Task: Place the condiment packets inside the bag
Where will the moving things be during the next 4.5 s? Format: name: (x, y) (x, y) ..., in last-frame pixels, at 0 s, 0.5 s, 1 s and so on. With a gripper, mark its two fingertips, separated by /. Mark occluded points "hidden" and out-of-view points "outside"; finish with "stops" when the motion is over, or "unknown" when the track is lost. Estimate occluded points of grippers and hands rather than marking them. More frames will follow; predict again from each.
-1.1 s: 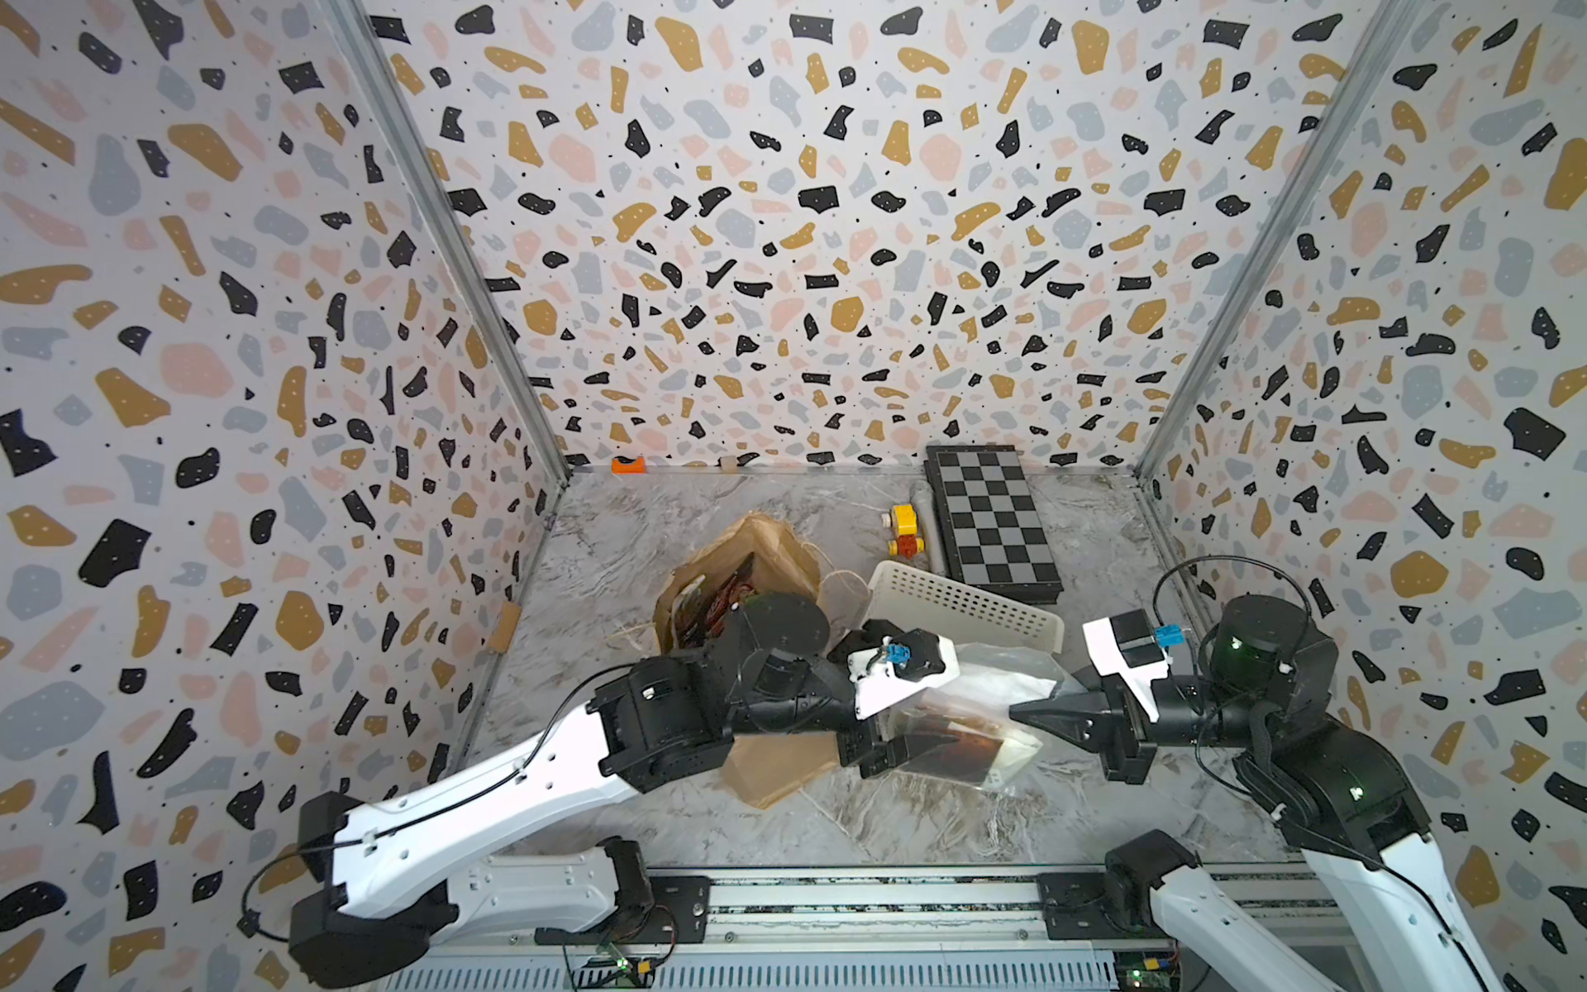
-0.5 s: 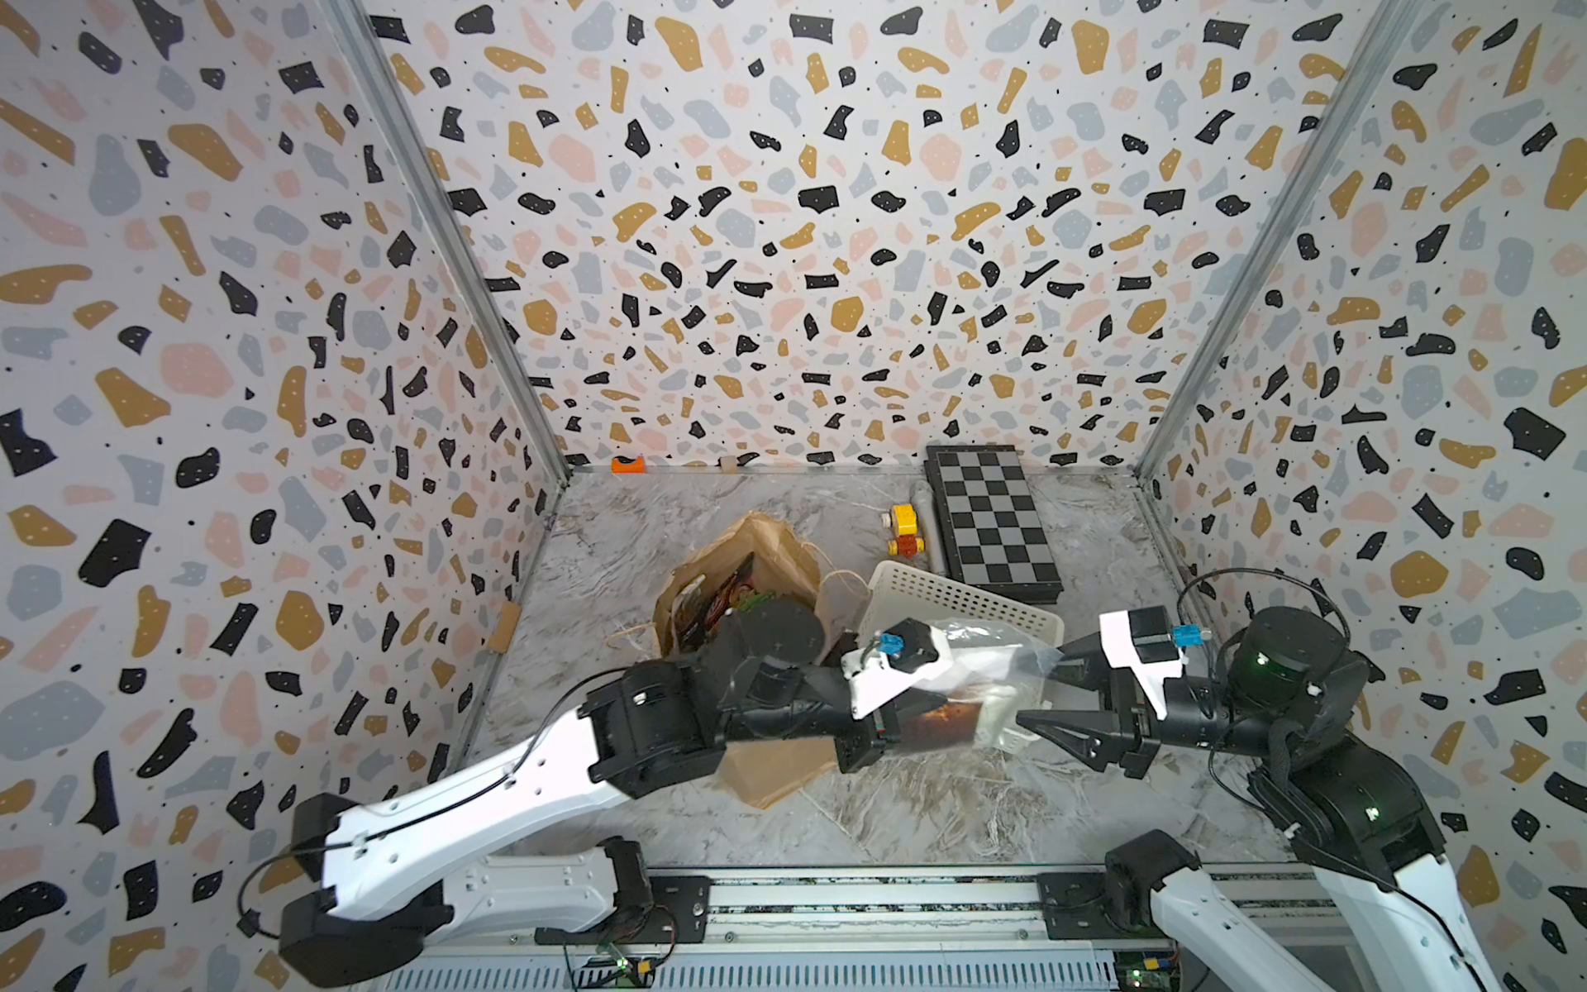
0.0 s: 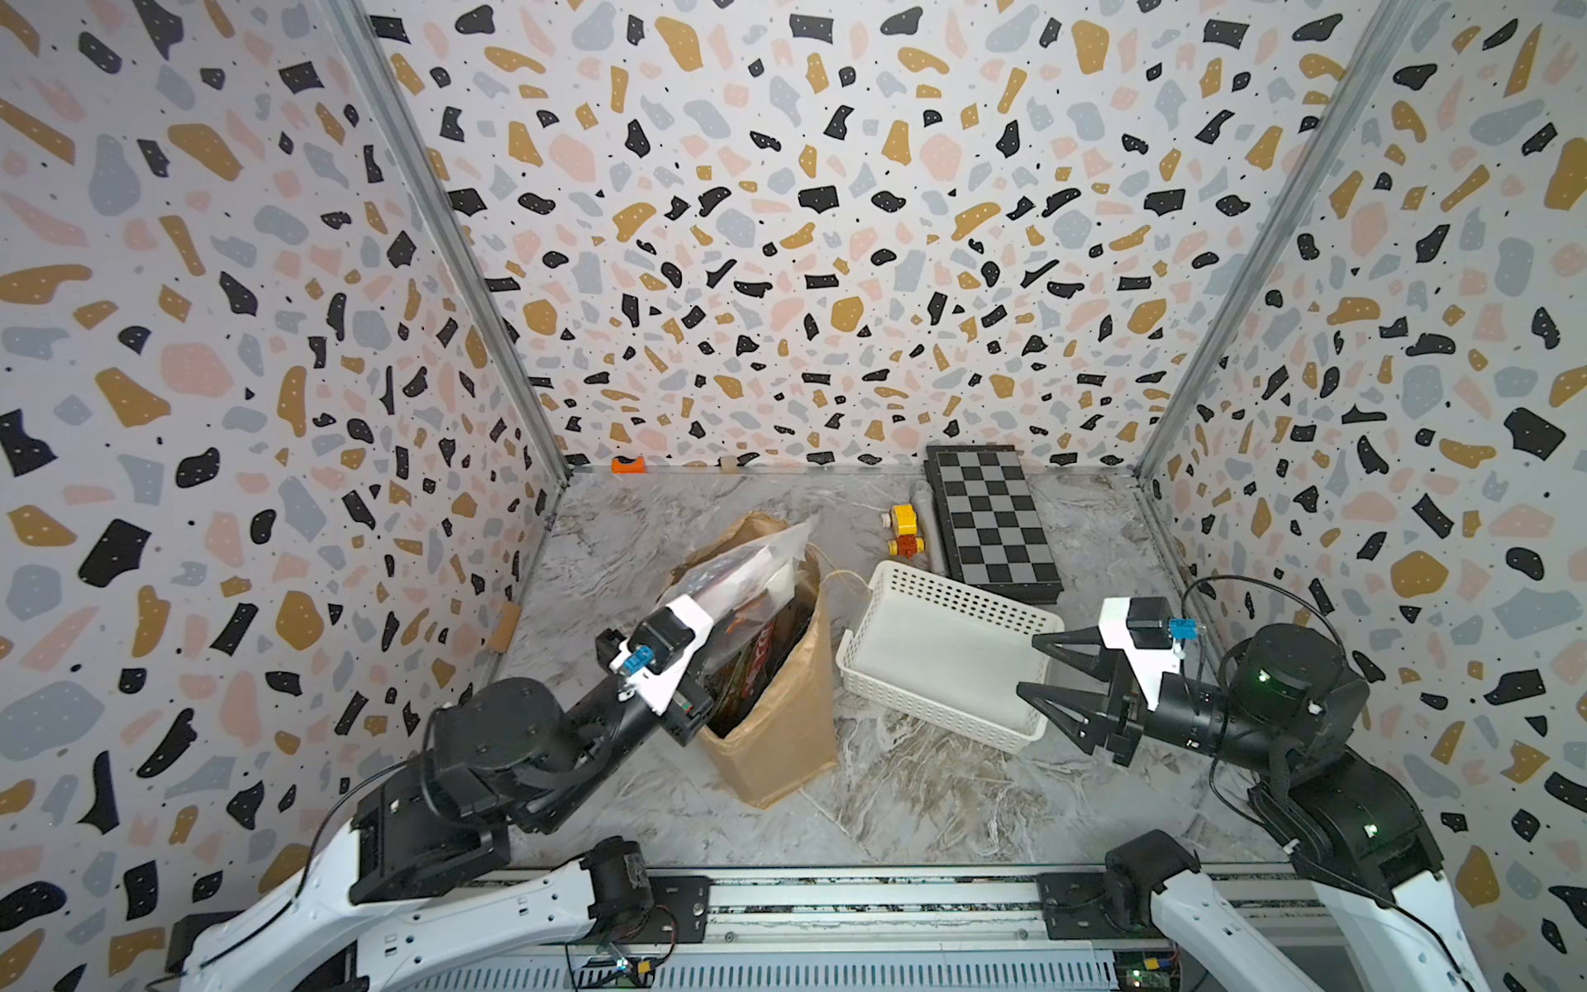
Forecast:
clear plastic condiment packet: (744, 593) (784, 630) (774, 627) (765, 652) (764, 668) stops
robot's left gripper: (735, 613)/(736, 613) (769, 645)/(770, 646) (770, 651)/(770, 651) (767, 689)/(774, 695) (659, 566)/(741, 597) (462, 599)/(547, 561) (564, 681)/(627, 651) (620, 642)/(682, 635) (629, 613)/(690, 611) (635, 615)/(696, 615)
robot's right gripper: (1015, 685)/(1030, 640) (1017, 686)/(1032, 644) (1018, 691)/(1035, 650) (1015, 694)/(1032, 654) (1001, 674)/(1024, 637) (1035, 602)/(1100, 597) (1053, 625)/(1116, 626) (1047, 605)/(1108, 606) stops

